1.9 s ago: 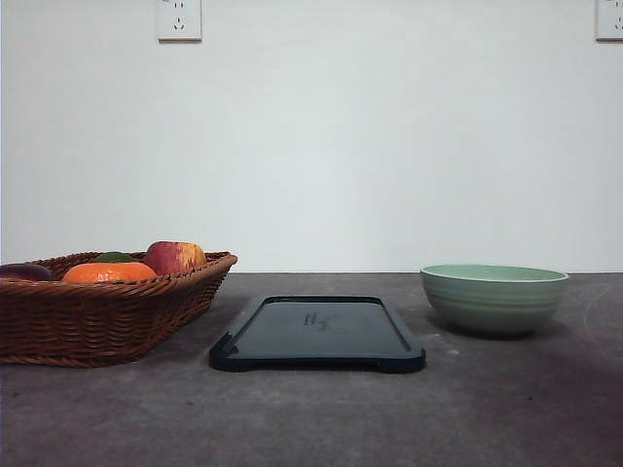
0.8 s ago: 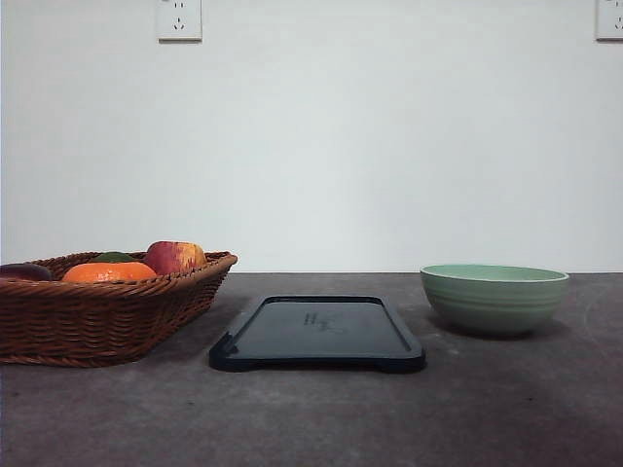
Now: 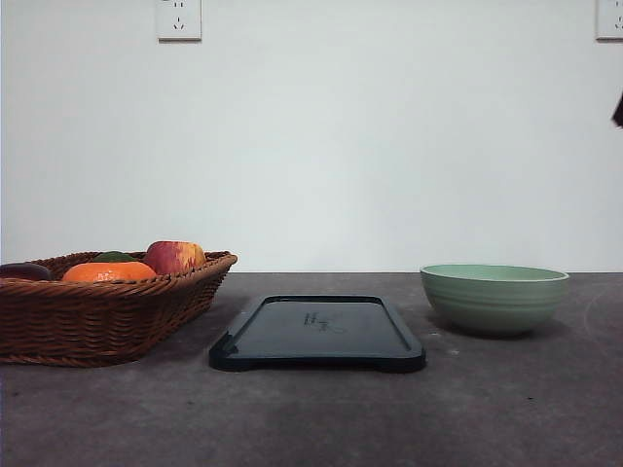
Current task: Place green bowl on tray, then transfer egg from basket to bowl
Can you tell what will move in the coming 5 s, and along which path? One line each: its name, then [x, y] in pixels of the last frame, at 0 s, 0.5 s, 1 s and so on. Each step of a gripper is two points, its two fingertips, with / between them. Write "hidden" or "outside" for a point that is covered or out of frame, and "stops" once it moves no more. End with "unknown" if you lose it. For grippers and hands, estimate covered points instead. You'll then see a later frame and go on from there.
green bowl: [494, 300] [494, 300] [494, 300] [494, 300] [494, 300] [498, 298] [405, 247] [329, 213] [322, 247] [315, 281] [312, 295]
robot's left gripper: outside outside outside/[9, 98] stops
robot's right gripper: [612, 125]/[613, 125] [580, 169]/[590, 173] [580, 161]/[621, 172] [548, 189]/[586, 198] [528, 261]/[560, 268] [552, 287]/[552, 287] [494, 198]/[494, 198] [373, 219]/[373, 219] [364, 274]/[364, 274] [356, 275]/[369, 277] [351, 157]/[363, 160]

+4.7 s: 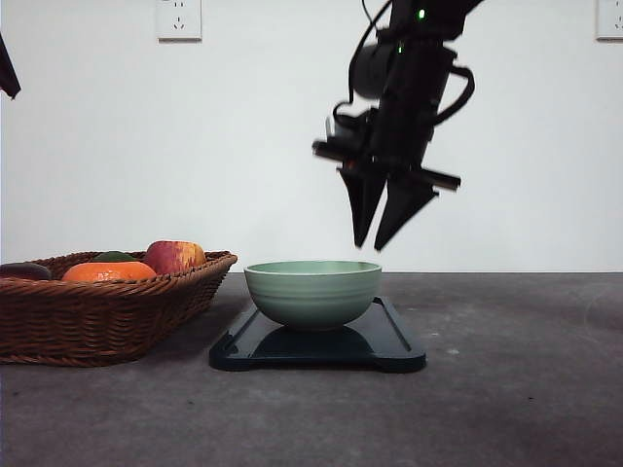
robot's left gripper: outside/[10, 97] outside/[10, 97] outside/[19, 99] outside/[35, 136] [74, 190]/[114, 177] [100, 246]/[142, 237] [99, 288]/[141, 285] [94, 303]/[137, 302] [103, 303]/[129, 302] [106, 304]/[122, 304] [105, 248]/[121, 247]
robot's right gripper: [356, 254]/[368, 256] [352, 136]/[364, 140] [424, 181]/[438, 185] [499, 147]/[514, 152] [502, 120]/[516, 126] [502, 120]/[516, 126] [502, 120]/[516, 126] [506, 121]/[521, 126] [502, 113]/[516, 119] stops

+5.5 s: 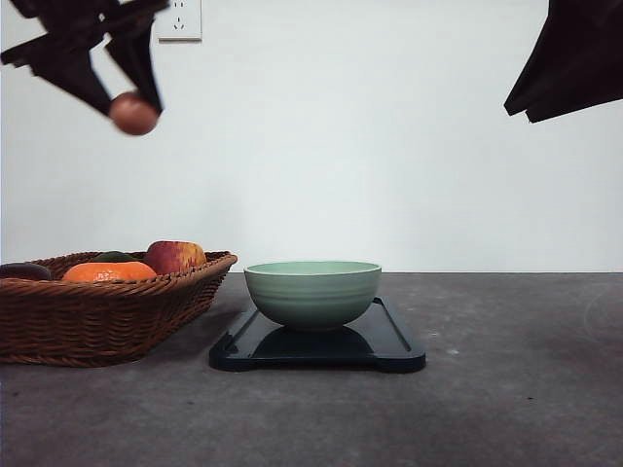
brown egg: [134, 113] [219, 111] [278, 147] [293, 204] [308, 261] [315, 288] hidden hidden hidden hidden hidden
robot's left gripper: [139, 120]/[155, 114] [237, 90]/[252, 81] [307, 176]/[322, 170] [333, 266]/[348, 263] [327, 294]/[343, 293] [320, 297]/[347, 294] [314, 305]/[342, 302] [301, 227]/[335, 220] [215, 184]/[252, 172] [91, 181]/[132, 165] [71, 167]/[71, 167]
robot's right gripper: [502, 113]/[516, 119] [501, 111]/[515, 117] [501, 111]/[515, 117] [504, 117]/[518, 123] [504, 117]/[518, 123] [504, 117]/[518, 123] [508, 124]/[522, 130] [512, 132]/[527, 137] [513, 132]/[527, 138] [513, 133]/[527, 137] [513, 131]/[514, 131]

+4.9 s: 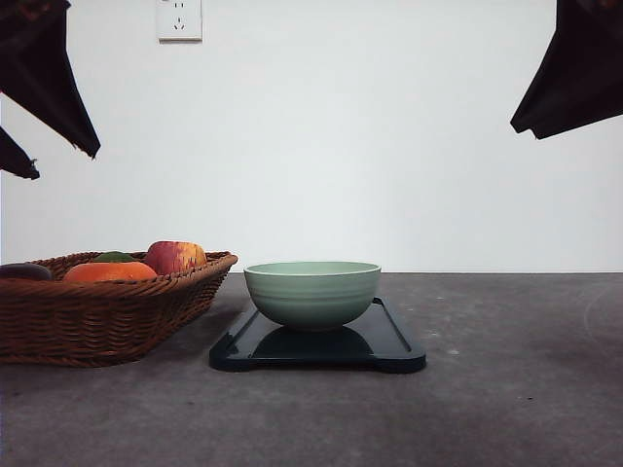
robot's left gripper: [53, 172]/[94, 157] [71, 167]/[71, 167] [33, 153]/[33, 153] outside outside stops
robot's right gripper: [509, 132]/[522, 136] [506, 119]/[507, 119] [506, 119]/[507, 119] [506, 119]/[507, 119] [506, 118]/[507, 118] [506, 117]/[507, 117] outside outside stops

